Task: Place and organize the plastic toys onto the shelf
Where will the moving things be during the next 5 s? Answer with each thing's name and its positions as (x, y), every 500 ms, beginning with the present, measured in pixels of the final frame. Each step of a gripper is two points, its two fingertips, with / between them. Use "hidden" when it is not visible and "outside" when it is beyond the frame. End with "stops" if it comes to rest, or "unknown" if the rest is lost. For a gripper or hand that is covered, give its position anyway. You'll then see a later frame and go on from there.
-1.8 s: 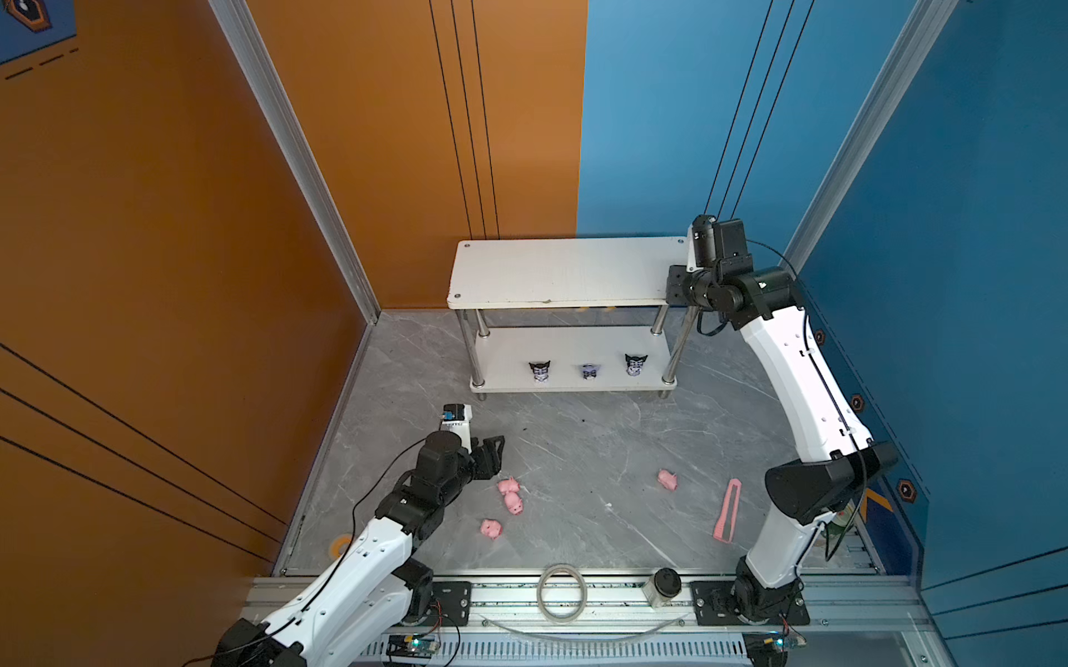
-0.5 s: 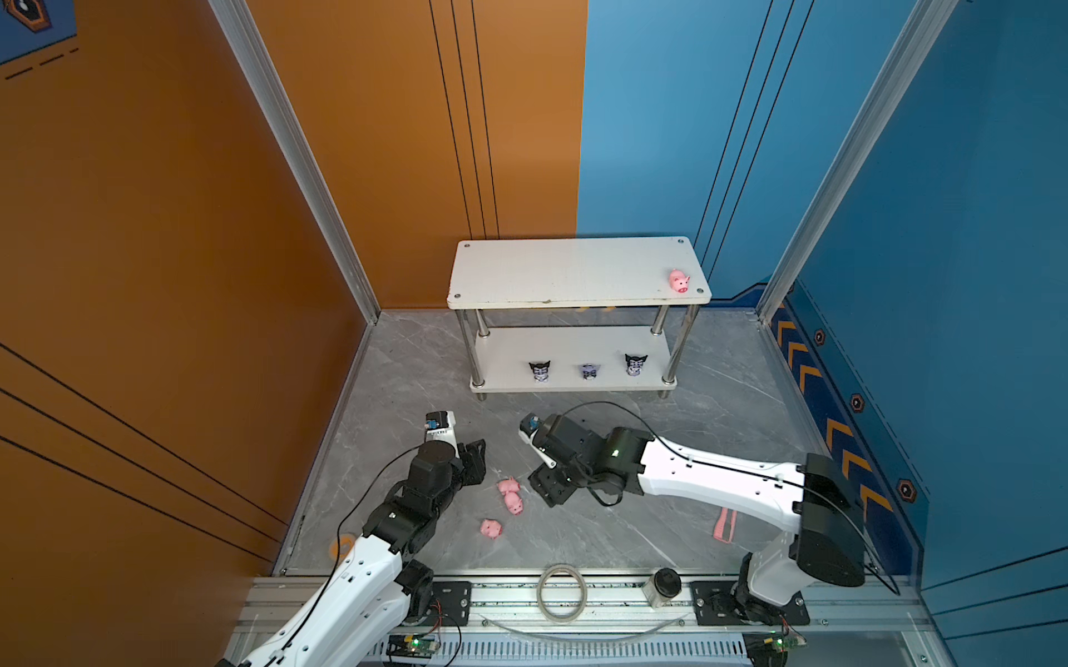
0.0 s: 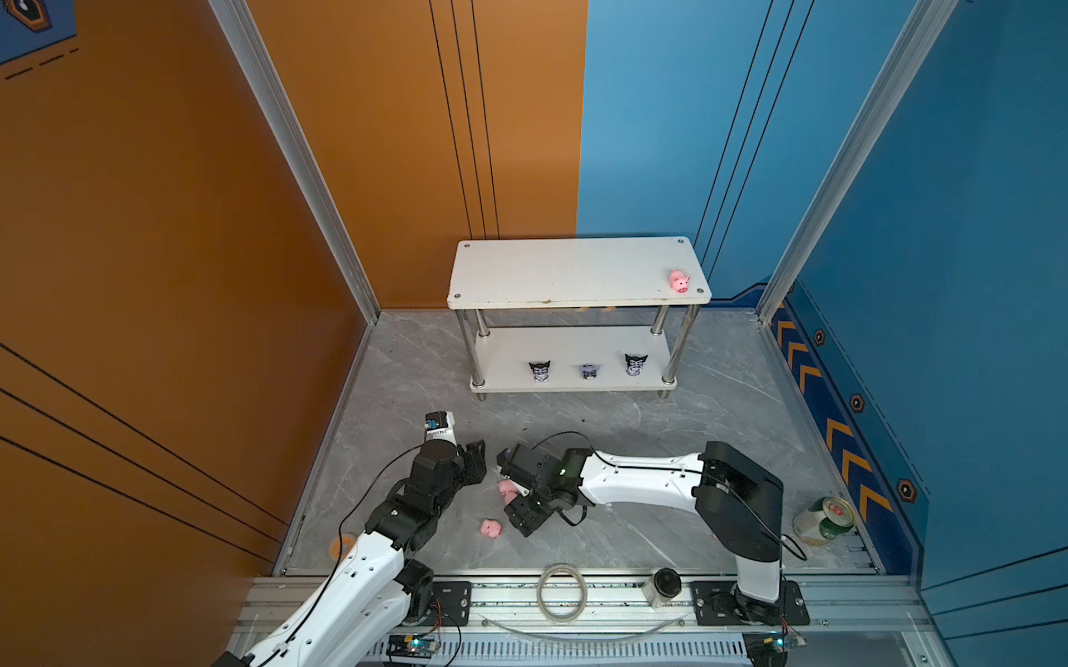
pink pig toy: (514, 504) hidden hidden (562, 375) hidden hidden hidden hidden hidden hidden hidden
robot's right gripper: (513, 523)/(538, 500) (510, 511)/(523, 499) (515, 503)/(520, 496) (586, 348)/(593, 345) (634, 279)/(642, 277) (626, 291)/(634, 290) (619, 289)/(636, 287) (619, 289)/(633, 288) (624, 285)/(637, 285) (621, 284)/(639, 285) (611, 284)/(635, 284)

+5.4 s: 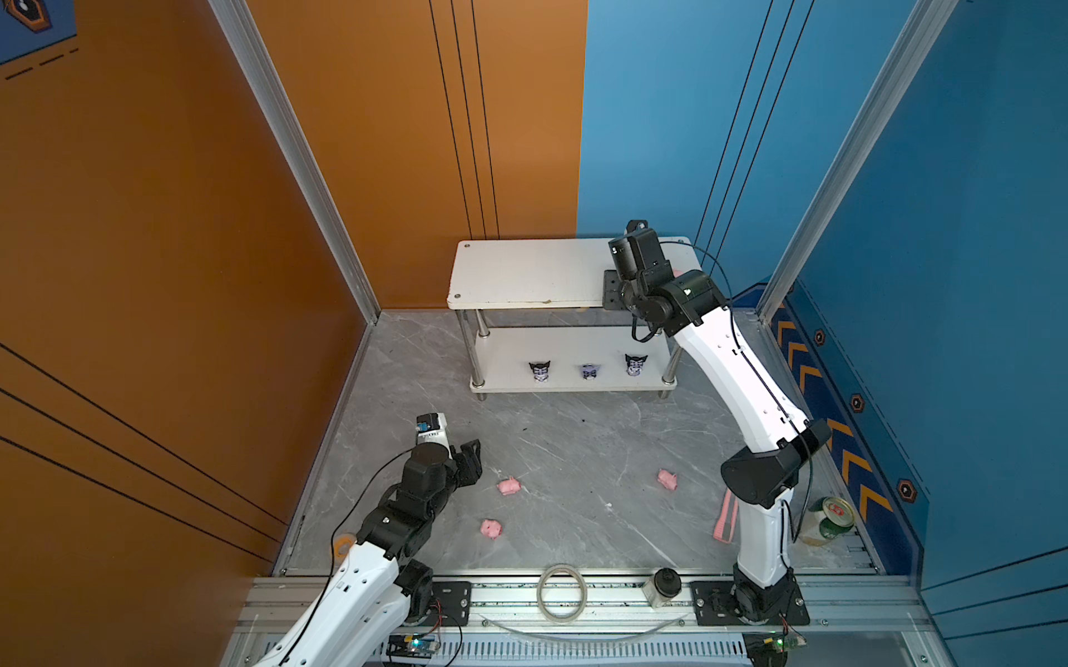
robot's right gripper: (610, 284)/(636, 285) (625, 298)/(657, 296) (585, 416)/(590, 413) (526, 493)/(528, 492) (507, 488)/(508, 488) (515, 510)/(515, 510) (513, 502)/(514, 502) (509, 484)/(510, 483) (522, 515)/(522, 515) (533, 480)/(533, 480) (509, 474)/(509, 473)

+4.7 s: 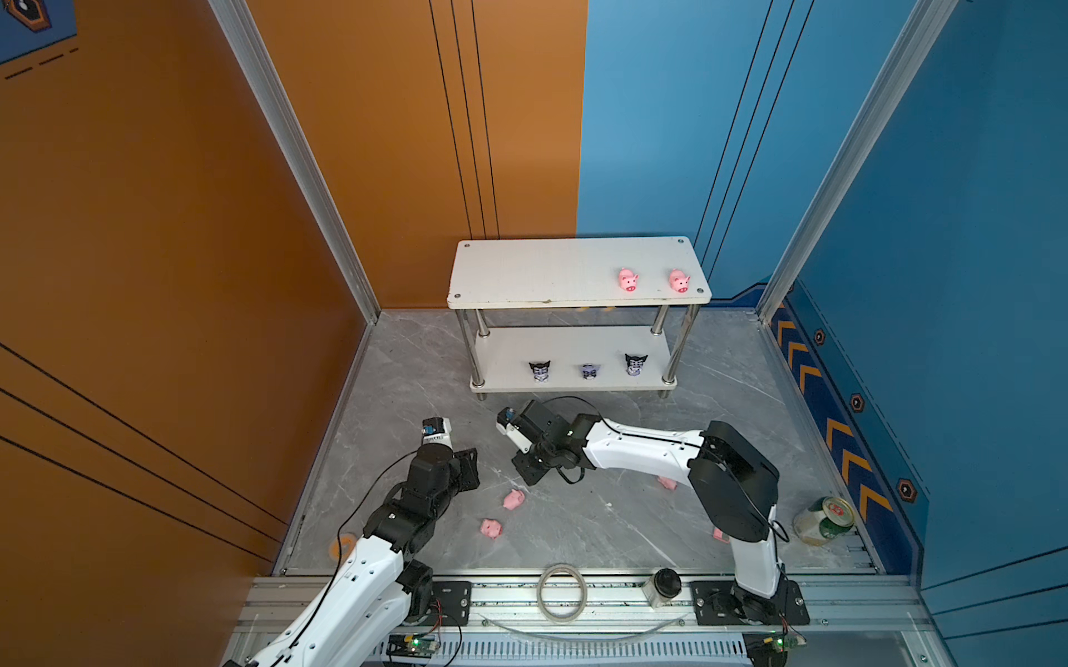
pink pig toy: (514, 499) (514, 501) (513, 506) (512, 509) hidden hidden (577, 277) (580, 281) (581, 285) (582, 285) hidden
robot's right gripper: (520, 466)/(520, 465) (514, 484)/(514, 484) (525, 527)/(526, 526) (514, 529)/(533, 507) (509, 508)/(518, 500) (507, 452)/(513, 448) (551, 309)/(560, 306) (570, 293)/(578, 290) (580, 289)/(589, 287) (573, 291)/(589, 286) (567, 289)/(590, 283)

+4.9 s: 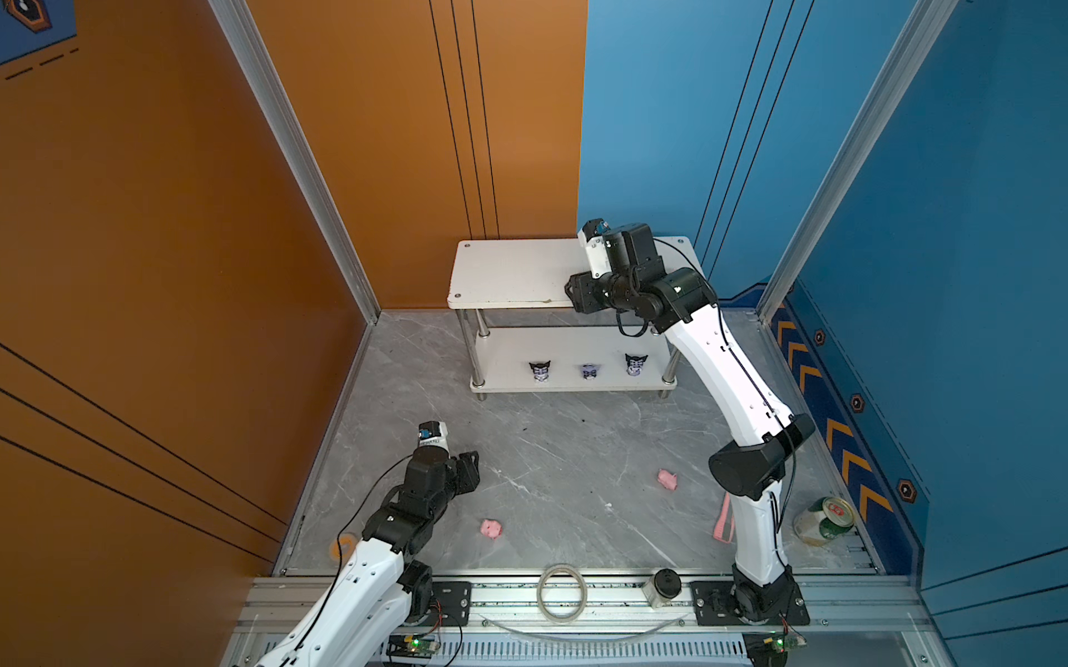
pink pig toy: (491, 529) (491, 529) (491, 529) (491, 529) (491, 529) (492, 524) (494, 516) (492, 517) (486, 515) (479, 509) (479, 509)
robot's left gripper: (456, 460)/(477, 454) (456, 459)/(478, 453) (450, 462)/(474, 456) (447, 466)/(471, 459) (423, 469)/(442, 461) (419, 470)/(439, 461) (422, 469)/(442, 460) (421, 467)/(440, 458) (419, 467)/(438, 458) (419, 468)/(439, 459) (429, 475)/(449, 465)
robot's right gripper: (567, 289)/(591, 283) (564, 289)/(590, 282) (568, 353)/(589, 341) (519, 513)/(522, 508) (493, 537)/(494, 537) (489, 521)/(489, 521) (509, 494)/(509, 493) (505, 516)/(505, 515) (493, 514)/(493, 513) (493, 487)/(494, 487) (512, 482)/(513, 481)

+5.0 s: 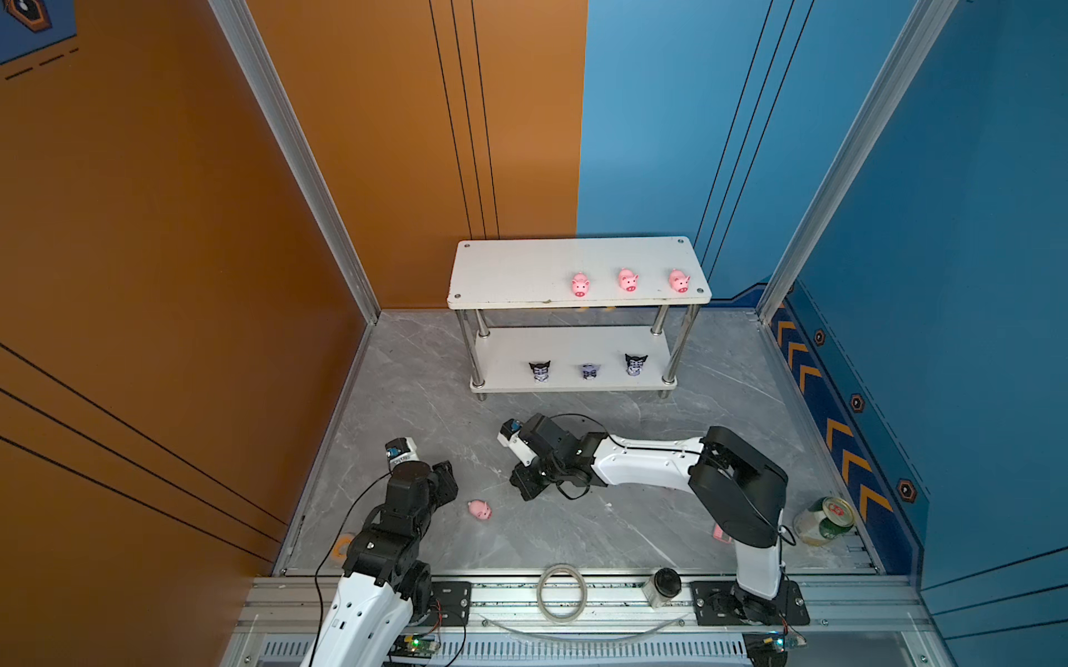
robot's left gripper: (429, 475)/(449, 465) (460, 497)/(482, 489) (468, 505)/(492, 497) (465, 507)/(492, 497) (477, 494)/(494, 488) (486, 480)/(510, 475) (478, 506)/(503, 501) (484, 508)/(500, 505) (489, 449)/(502, 449) (501, 325)/(513, 327) (531, 281)/(541, 283)
robot's right gripper: (512, 481)/(513, 481) (521, 469)/(522, 468) (527, 474)/(529, 472) (531, 477)/(533, 475) (535, 473)/(537, 471) (535, 472)/(538, 470) (535, 472)/(538, 469) (535, 472)/(538, 469) (535, 472)/(539, 469) (548, 481)/(551, 478) (555, 485)/(558, 482)

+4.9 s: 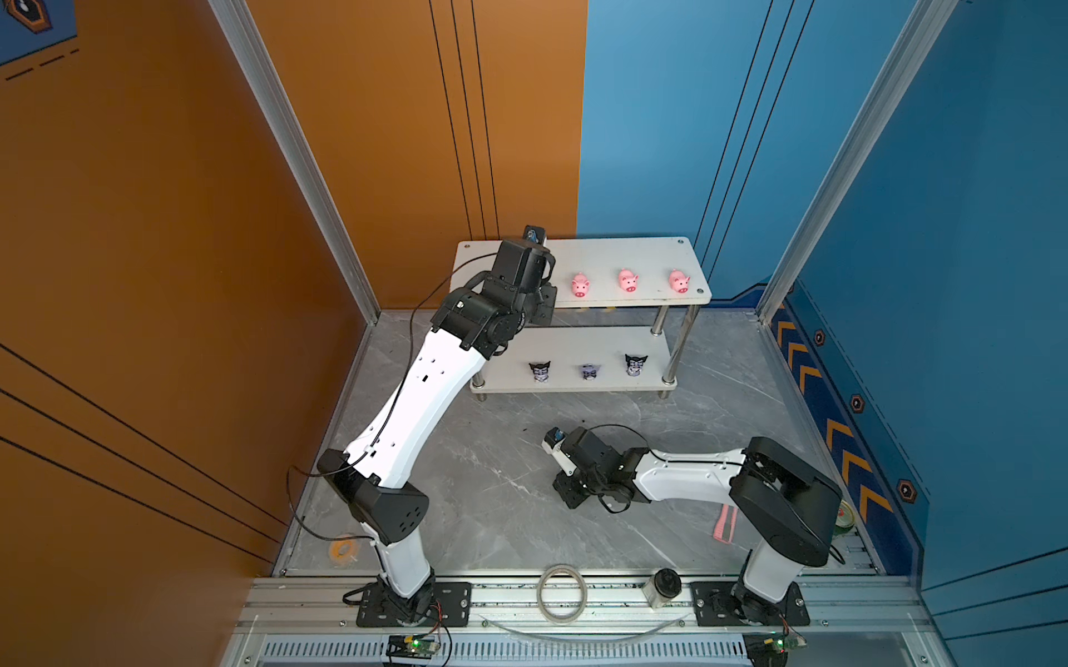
pink pig toy: hidden hidden hidden hidden hidden hidden (667, 480) hidden (608, 492) stops
robot's left gripper: (528, 288)/(539, 290) (533, 277)/(544, 279) (525, 277)/(544, 279) (519, 275)/(542, 278) (520, 275)/(553, 280) (486, 329)/(518, 335) (510, 398)/(535, 405) (514, 395)/(539, 403) (515, 404)/(540, 412) (513, 412)/(538, 419) (514, 417)/(539, 422)
robot's right gripper: (555, 486)/(559, 483) (556, 486)/(559, 483) (556, 486)/(559, 483) (556, 486)/(559, 483) (561, 478)/(565, 475) (631, 447)/(648, 445) (660, 468)/(680, 471) (609, 477)/(619, 476) (592, 468)/(598, 467) (599, 481)/(600, 481) (620, 478)/(621, 478)

